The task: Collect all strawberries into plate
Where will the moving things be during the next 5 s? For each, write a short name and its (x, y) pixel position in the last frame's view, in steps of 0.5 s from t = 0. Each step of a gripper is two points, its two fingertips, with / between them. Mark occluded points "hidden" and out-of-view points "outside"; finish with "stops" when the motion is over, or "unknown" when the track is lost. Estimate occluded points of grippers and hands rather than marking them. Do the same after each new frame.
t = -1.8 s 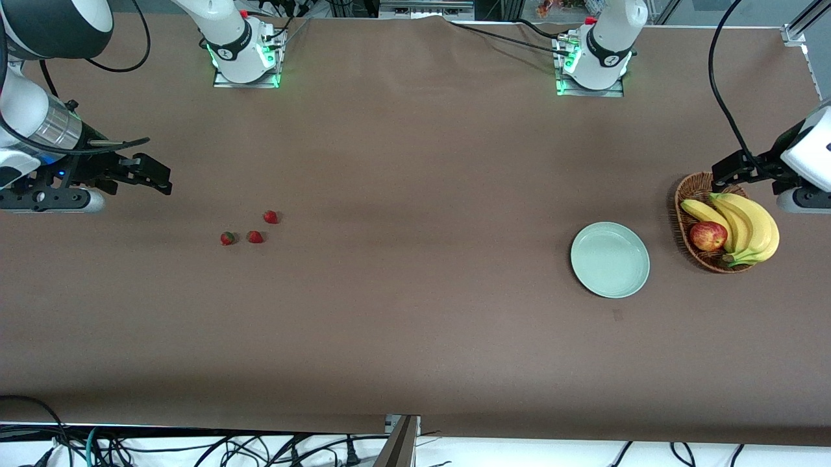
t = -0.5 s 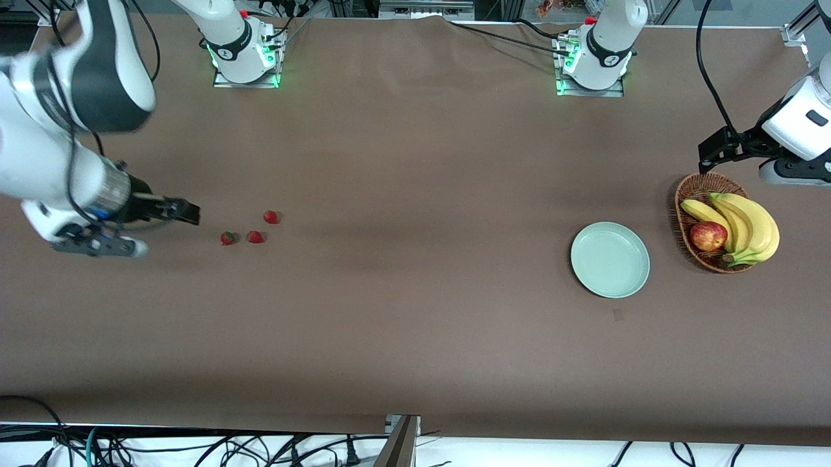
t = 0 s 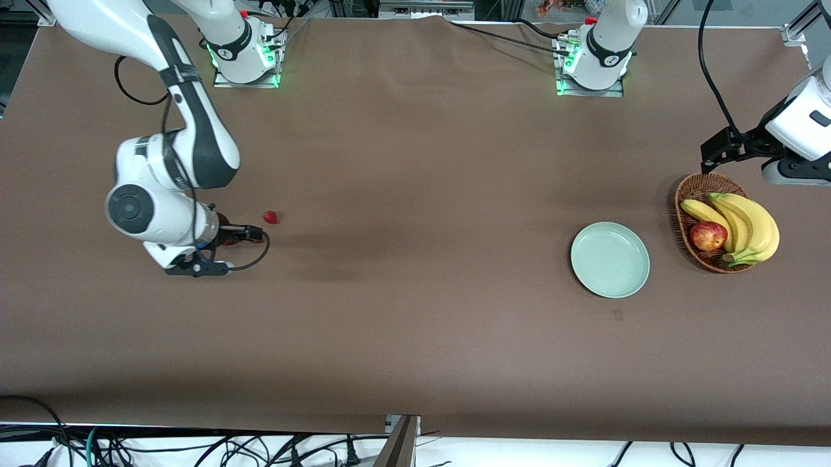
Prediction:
red strawberry: (255, 237) (255, 237) (255, 237) (255, 237) (258, 245) hidden hidden hidden (462, 227) stops
robot's left gripper: (704, 169)/(760, 171) (705, 169)/(761, 171) (705, 169)/(761, 171) (705, 169)/(761, 171) (705, 169)/(761, 171) (706, 169)/(761, 171) (706, 169)/(761, 170) (705, 168)/(761, 170) (704, 168)/(759, 169) (651, 172)/(699, 178) (571, 202)/(614, 200)
robot's right gripper: (219, 237)/(255, 238) (240, 233)/(272, 232) (238, 238)/(268, 236) (247, 238)/(264, 237) (248, 243)/(260, 242) (290, 254)/(304, 254) (404, 234)/(417, 237) (459, 216)/(471, 219) (452, 217)/(480, 225) (375, 227)/(412, 235) (283, 237)/(322, 236)

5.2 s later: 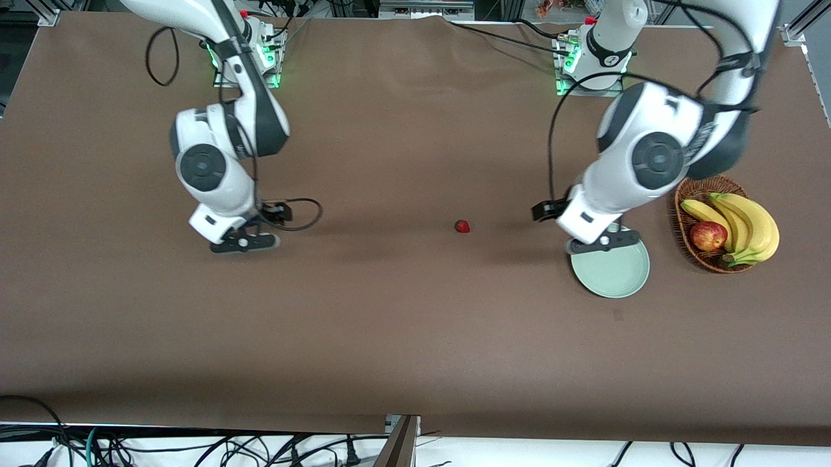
red strawberry: (270, 217) (270, 217) (270, 217) hidden hidden (278, 222) (339, 229) (414, 221) (454, 218) stops
robot's left gripper: (541, 217)/(581, 211) (490, 244)/(521, 231) (465, 243)/(491, 226) (453, 238)/(477, 219) (456, 232)/(468, 222) (464, 233)/(472, 226) (537, 229)/(549, 224) (582, 230)/(595, 230) (609, 242)/(621, 247) (597, 243)/(614, 251) (583, 237)/(616, 252)
robot's right gripper: (243, 227)/(281, 224) (230, 210)/(265, 205) (248, 212)/(280, 208) (258, 214)/(281, 211) (265, 216)/(275, 214) (273, 219)/(284, 218) (326, 225)/(338, 225) (424, 211)/(434, 214) (452, 213)/(462, 217) (438, 212)/(467, 225) (366, 220)/(401, 227)

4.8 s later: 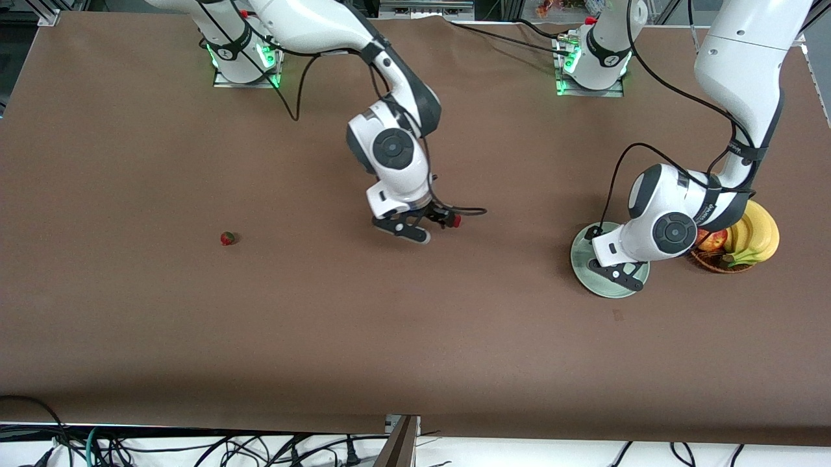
red strawberry: (454, 219) (454, 219) (454, 219) hidden hidden hidden hidden hidden hidden hidden (583, 253)
robot's left gripper: (593, 241)/(620, 254) (559, 234)/(596, 244) (489, 230)/(523, 225) (446, 236)/(477, 226) (437, 224)/(464, 215) (448, 221)/(459, 218) (496, 225)/(508, 221) (571, 230)/(584, 229) (592, 237)/(604, 240) (590, 245)/(609, 250) (584, 244)/(619, 253)
robot's right gripper: (407, 215)/(440, 226) (312, 232)/(349, 233) (227, 255)/(264, 246) (193, 257)/(224, 246) (207, 257)/(236, 248) (214, 252)/(235, 246) (221, 249)/(231, 246) (228, 246)/(236, 244) (219, 243)/(238, 239) (215, 233)/(234, 229) (218, 233)/(232, 230)

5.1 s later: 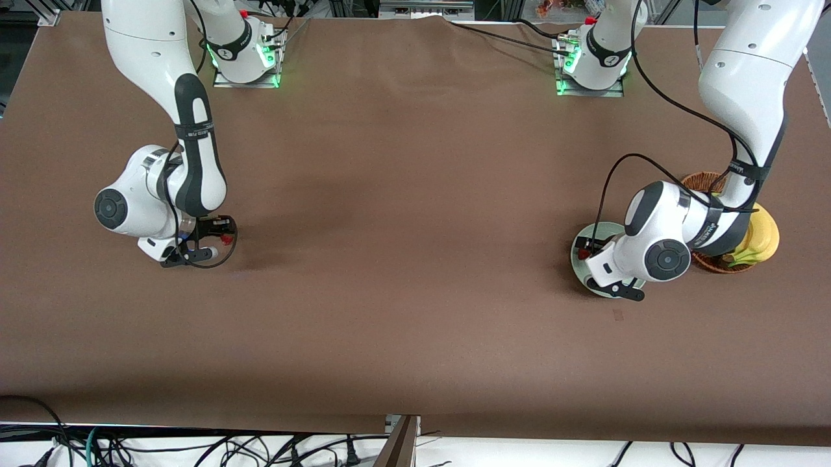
red strawberry with green top: (227, 239) (227, 239) (227, 239) (227, 239) (227, 239) (228, 246) (265, 252) (346, 240) (417, 222) hidden hidden
robot's left gripper: (584, 244)/(619, 253) (584, 244)/(619, 253) (584, 244)/(619, 253) (584, 244)/(619, 253) (584, 244)/(619, 253) (587, 246)/(622, 255) (595, 247)/(632, 256) (600, 250)/(638, 258) (599, 250)/(637, 259) (583, 248)/(620, 258) (570, 246)/(607, 253)
robot's right gripper: (218, 233)/(232, 230) (216, 234)/(233, 231) (215, 236)/(232, 233) (217, 237)/(233, 234) (220, 237)/(230, 235) (220, 243)/(231, 241) (249, 253)/(261, 252) (342, 235)/(354, 236) (420, 217)/(430, 221) (440, 214)/(450, 218) (431, 210)/(458, 219)

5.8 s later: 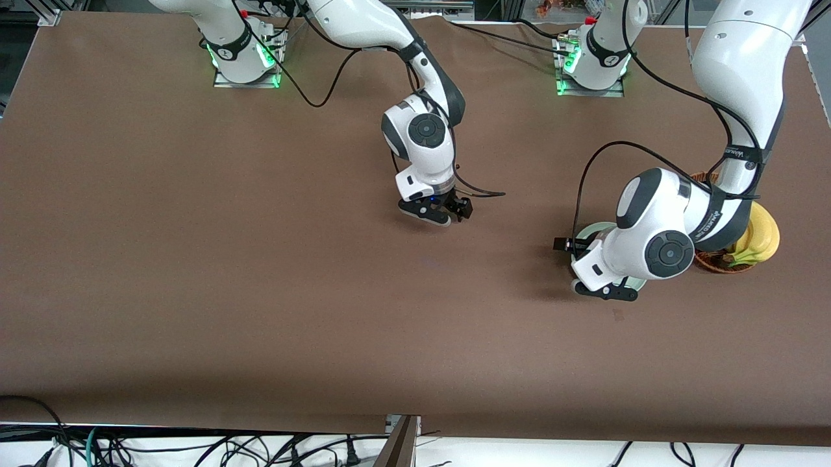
robot's left gripper: (561, 245)/(598, 250) (561, 245)/(598, 250) (537, 250)/(574, 250) (473, 248)/(505, 234) (444, 239)/(472, 221) (437, 234)/(461, 216) (435, 225)/(454, 212) (437, 222)/(448, 215) (483, 234)/(495, 226) (570, 245)/(585, 243) (615, 256)/(638, 261)
robot's right gripper: (429, 209)/(460, 219) (425, 211)/(458, 225) (397, 200)/(433, 213) (294, 178)/(339, 187) (204, 162)/(252, 166) (130, 143)/(178, 144) (132, 149)/(180, 149) (112, 147)/(161, 146) (99, 149)/(149, 147) (96, 149)/(146, 147) (81, 149)/(135, 149)

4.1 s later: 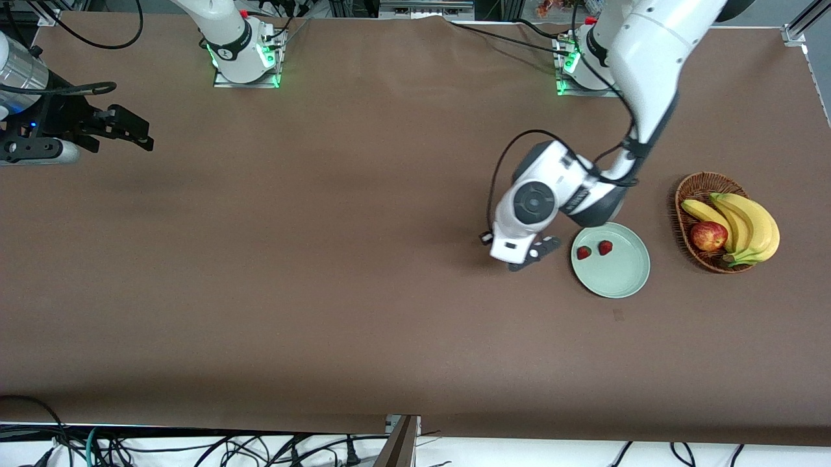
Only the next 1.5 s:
robot's left gripper: (494, 235)/(507, 228) (584, 248)/(599, 247) (612, 257)/(639, 262) (635, 250)/(677, 259)
robot's right gripper: (99, 149)/(149, 147) (95, 149)/(145, 147) (81, 149)/(135, 149) (80, 149)/(134, 149)

